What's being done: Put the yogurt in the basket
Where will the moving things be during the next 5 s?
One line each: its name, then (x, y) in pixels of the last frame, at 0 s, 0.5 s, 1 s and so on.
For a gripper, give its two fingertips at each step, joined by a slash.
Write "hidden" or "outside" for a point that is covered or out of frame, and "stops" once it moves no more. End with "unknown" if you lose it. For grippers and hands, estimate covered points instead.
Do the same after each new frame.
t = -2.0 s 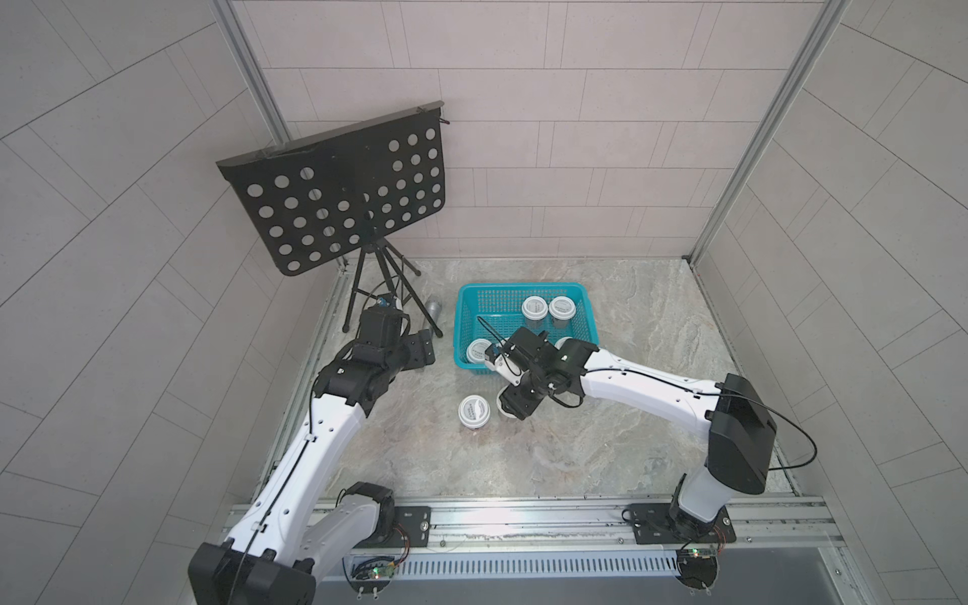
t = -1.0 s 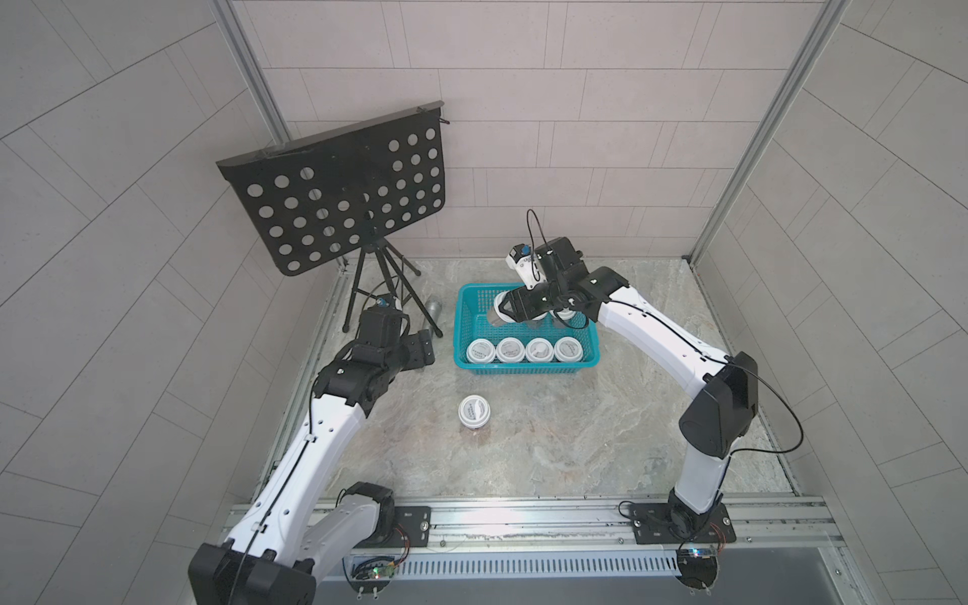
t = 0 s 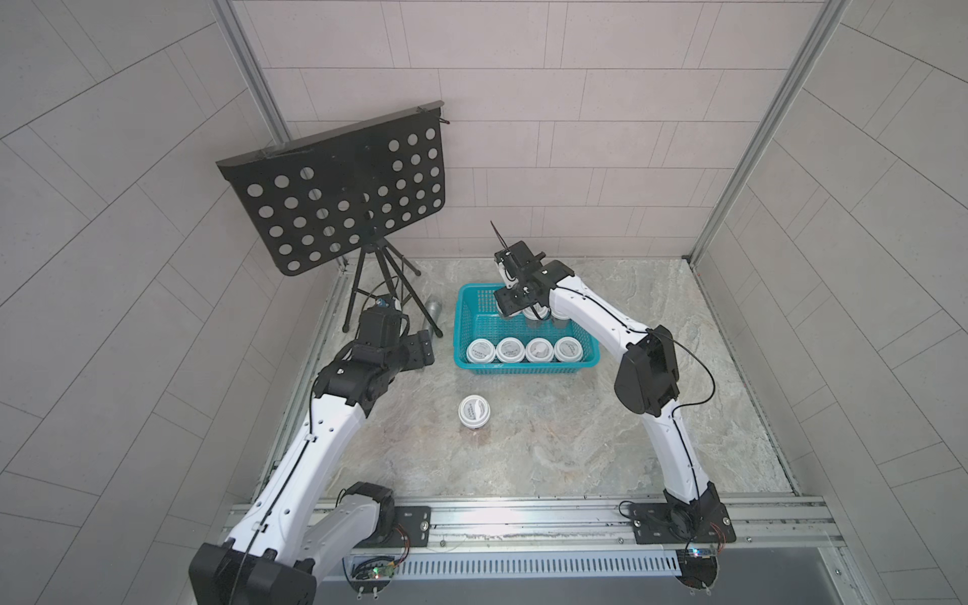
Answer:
left gripper: (430, 333)/(433, 361) (430, 333)/(433, 361) (430, 333)/(433, 361) (430, 333)/(433, 361) (430, 333)/(433, 361) (430, 333)/(433, 361) (433, 336)/(436, 365) (451, 364)/(452, 395) (476, 388)/(473, 422) (488, 394)/(483, 428) (490, 395)/(483, 428)
right gripper: (508, 316)/(498, 296) (507, 321)/(496, 301) (507, 322)/(496, 302) (505, 322)/(494, 302) (505, 323)/(493, 301) (503, 322)/(491, 299) (508, 321)/(497, 298) (556, 348)/(550, 323) (591, 372)/(586, 346) stops

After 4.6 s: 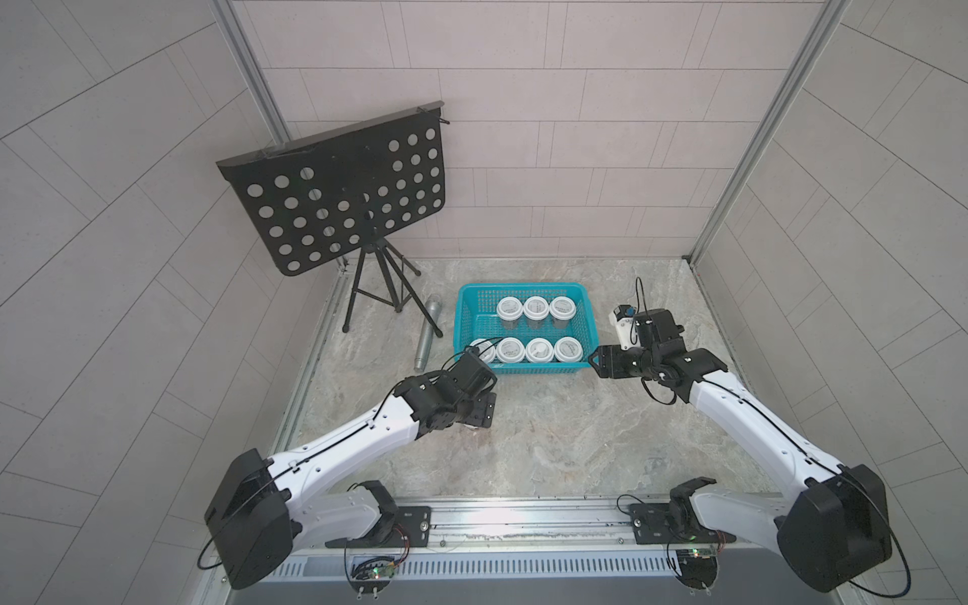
yogurt cup with white lid: (473, 411) (473, 411) (473, 411) (473, 411) hidden hidden hidden hidden (481, 306) stops
left gripper: (490, 395)/(484, 428) (490, 395)/(482, 428) (488, 395)/(480, 428) (485, 397)/(478, 427) (483, 397)/(477, 426) (481, 396)/(475, 425) (484, 353)/(478, 382) (487, 310)/(481, 339) (490, 293)/(485, 317) stops

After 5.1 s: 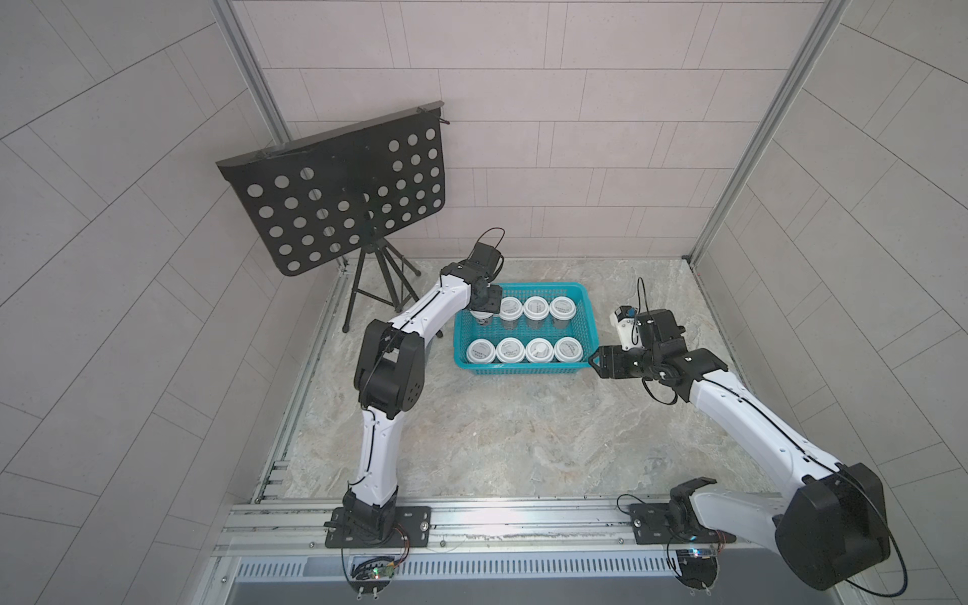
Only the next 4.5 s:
left gripper: (489, 293)/(486, 316) (489, 295)/(486, 318) (489, 296)/(486, 320) (491, 293)/(488, 319) (492, 289)/(489, 315) (460, 309)/(460, 339) (365, 343)/(392, 346) (362, 347)/(388, 349) (389, 343)/(415, 343) (395, 340)/(420, 340)
right gripper: (596, 377)/(591, 352) (597, 378)/(593, 352) (597, 379)/(593, 353) (600, 378)/(596, 352) (605, 374)/(602, 348) (626, 361)/(631, 336) (637, 352)/(646, 330) (632, 365)/(637, 344) stops

